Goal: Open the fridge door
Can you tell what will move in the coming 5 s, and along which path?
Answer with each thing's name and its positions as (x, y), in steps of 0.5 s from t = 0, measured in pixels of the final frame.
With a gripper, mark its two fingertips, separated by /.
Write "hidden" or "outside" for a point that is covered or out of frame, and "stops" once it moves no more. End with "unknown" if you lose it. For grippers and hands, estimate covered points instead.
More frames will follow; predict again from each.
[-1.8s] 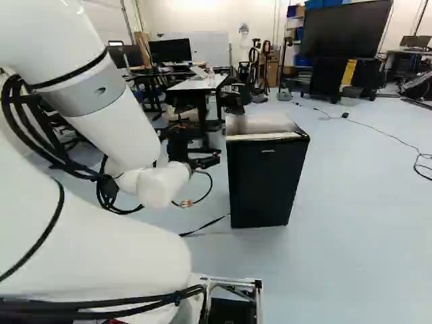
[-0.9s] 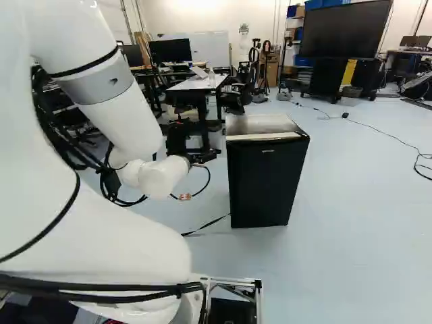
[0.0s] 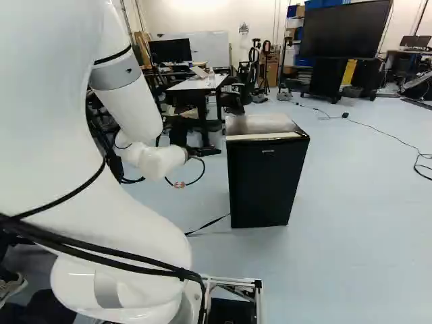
robot's right gripper: (187, 144)/(213, 148) (189, 143)/(214, 151) (190, 144)/(213, 154) (192, 146)/(212, 159) (198, 152)/(214, 167) (207, 154)/(218, 171) (212, 152)/(220, 171) (217, 148)/(224, 167) (220, 147)/(227, 166) (219, 149)/(228, 164) (218, 150)/(229, 163)

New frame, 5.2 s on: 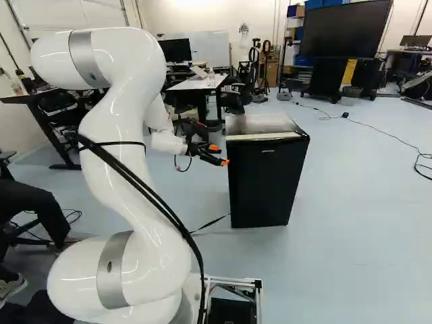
black mini fridge door: (265, 181) (265, 181) (265, 181) (265, 181) (268, 184) (273, 190) (278, 195) (281, 199) stops
robot's right gripper: (219, 150)/(229, 163) (221, 150)/(232, 163) (224, 150)/(234, 164) (228, 150)/(237, 164) (236, 155)/(244, 171) (246, 170)/(247, 190) (253, 188)/(244, 210) (258, 202)/(241, 224) (262, 202)/(244, 225) (256, 200)/(241, 224) (250, 187)/(238, 210)

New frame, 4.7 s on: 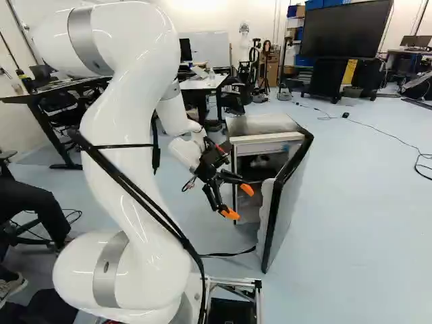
black mini fridge door: (283, 200) (283, 200) (283, 200) (283, 200) (286, 202) (291, 205) (301, 208) (313, 210) (318, 210) (309, 209) (301, 208)
robot's right gripper: (253, 196)/(239, 220) (250, 182)/(238, 204) (261, 175)/(246, 196) (274, 172)/(258, 192) (287, 170)/(269, 190) (297, 170)/(278, 188) (307, 169)/(286, 187) (318, 170)/(295, 187) (316, 171)/(294, 189) (311, 167)/(295, 188) (307, 159)/(298, 182)

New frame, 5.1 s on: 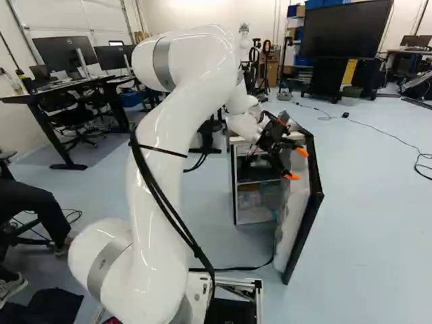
black mini fridge door: (298, 207) (295, 206) (297, 207) (306, 209) (316, 210) (326, 210) (332, 209) stops
robot's right gripper: (307, 157)/(300, 180) (308, 154)/(303, 177) (312, 152)/(306, 175) (323, 149)/(316, 173) (336, 149)/(327, 173) (349, 149)/(339, 174) (361, 149)/(349, 174) (362, 151)/(351, 177) (359, 153)/(351, 180) (348, 152)/(345, 178) (335, 150)/(337, 175)

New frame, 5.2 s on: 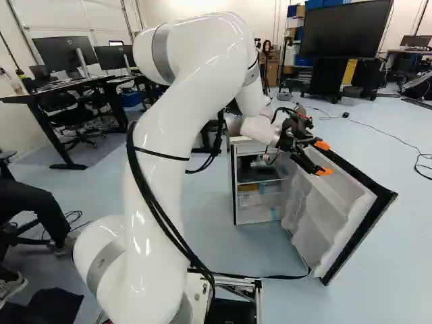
robot's right gripper: (329, 149)/(333, 174) (316, 150)/(323, 174) (303, 152)/(314, 175) (300, 152)/(312, 175) (295, 149)/(309, 171) (285, 143)/(302, 163) (268, 138)/(289, 155) (243, 136)/(268, 148) (219, 140)/(246, 147) (201, 146)/(230, 150) (190, 152)/(220, 153)

